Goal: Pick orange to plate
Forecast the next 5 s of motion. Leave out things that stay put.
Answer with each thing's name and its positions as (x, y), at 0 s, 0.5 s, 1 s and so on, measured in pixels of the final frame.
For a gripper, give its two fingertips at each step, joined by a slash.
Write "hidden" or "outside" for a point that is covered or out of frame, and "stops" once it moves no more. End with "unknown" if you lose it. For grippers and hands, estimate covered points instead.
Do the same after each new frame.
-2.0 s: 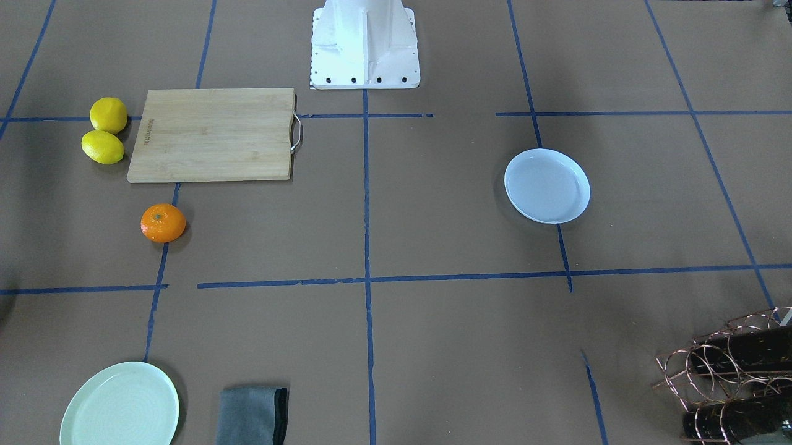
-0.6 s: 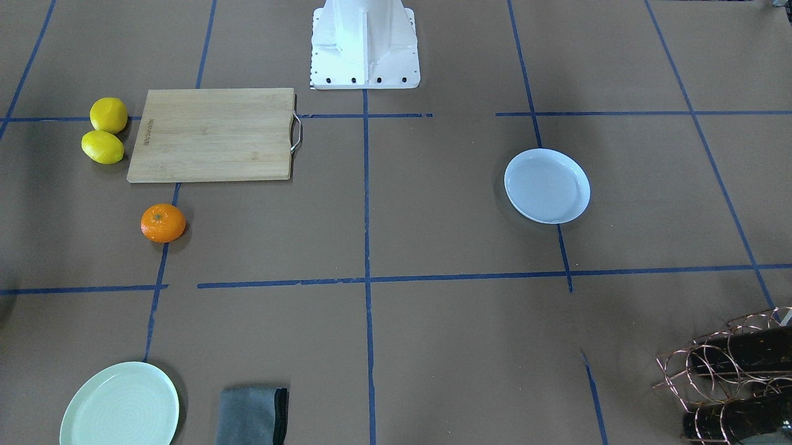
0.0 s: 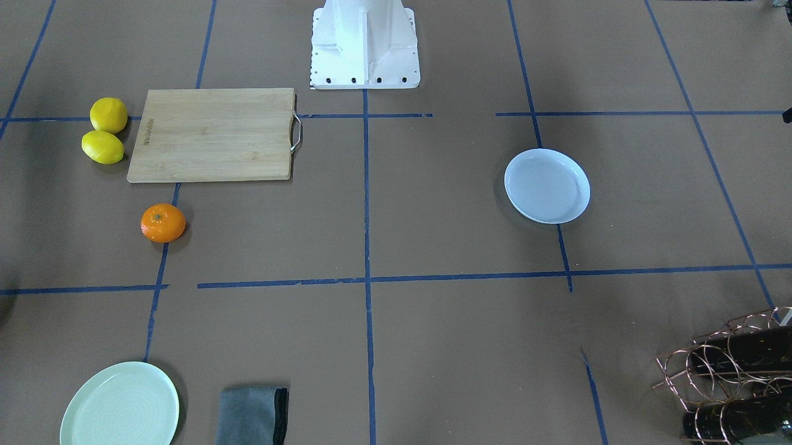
pale blue plate: (547, 185) (547, 185) (547, 185) (547, 185) (547, 185) (547, 185) (544, 186) (494, 188) (443, 190) (392, 193) (380, 194)
robot's left gripper: outside/(784, 121) outside/(765, 127) outside/(763, 130) (749, 156)/(710, 143) (665, 172)/(627, 165) (621, 188)/(588, 183) (596, 188)/(571, 185) (579, 188)/(578, 188) (504, 188)/(503, 188) (411, 186)/(410, 186) (402, 188)/(401, 188)
robot's right gripper: outside outside outside (12, 185)/outside stops

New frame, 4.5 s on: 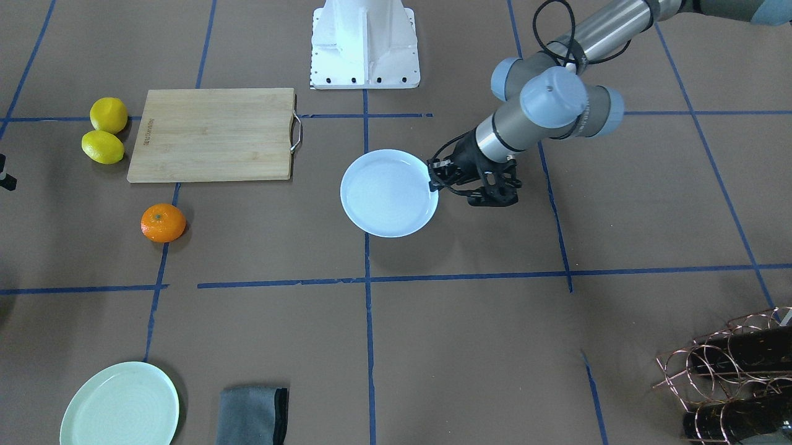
pale blue plate: (389, 193) (379, 194) (369, 195) (360, 196) stops
orange: (163, 222) (163, 222) (163, 222) (163, 222) (163, 222) (163, 222) (163, 222) (163, 222) (211, 211) (263, 199) (312, 188)
robot's left gripper: (409, 186)/(408, 186) (402, 188)/(401, 188) (406, 185)/(384, 183) (417, 178)/(381, 171) (418, 176)/(381, 168) (419, 175)/(383, 168) (421, 175)/(385, 168) (422, 175)/(386, 168) (421, 172)/(385, 165) (420, 170)/(383, 161) (423, 160)/(385, 148)
robot's right gripper: (14, 186)/outside (16, 185)/outside (39, 187)/outside (130, 208)/(80, 217) (174, 221)/(126, 225) (182, 222)/(136, 227) (186, 222)/(141, 226) (187, 224)/(142, 228) (187, 226)/(146, 229) (212, 214)/(174, 219) (334, 191)/(299, 195)

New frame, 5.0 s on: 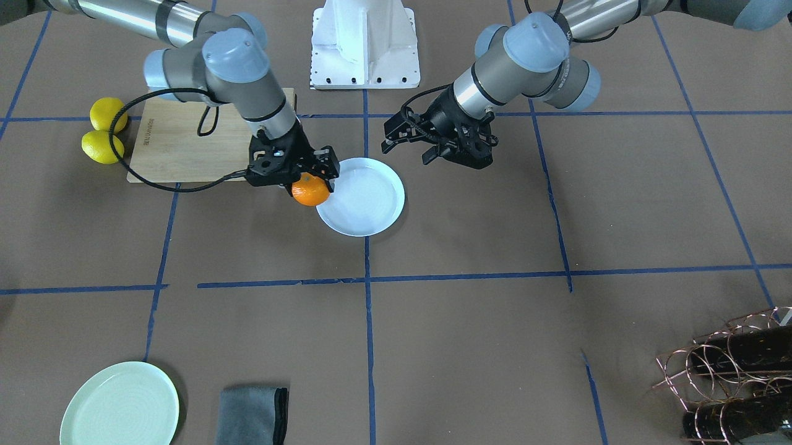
orange: (311, 188) (325, 191) (340, 193) (355, 196) stops
robot's left gripper: (421, 161)/(384, 150) (440, 145)/(403, 130) (448, 141)/(412, 126) (450, 141)/(414, 127) (451, 142)/(415, 127) (454, 144)/(418, 131) (507, 159)/(472, 147) (662, 175)/(620, 158) outside/(758, 148) outside outside
robot's right gripper: (327, 192)/(292, 195) (369, 191)/(335, 193) (372, 197)/(338, 199) (375, 197)/(336, 199) (378, 190)/(338, 193) (322, 166)/(280, 171) (156, 187)/(110, 194) outside outside outside outside

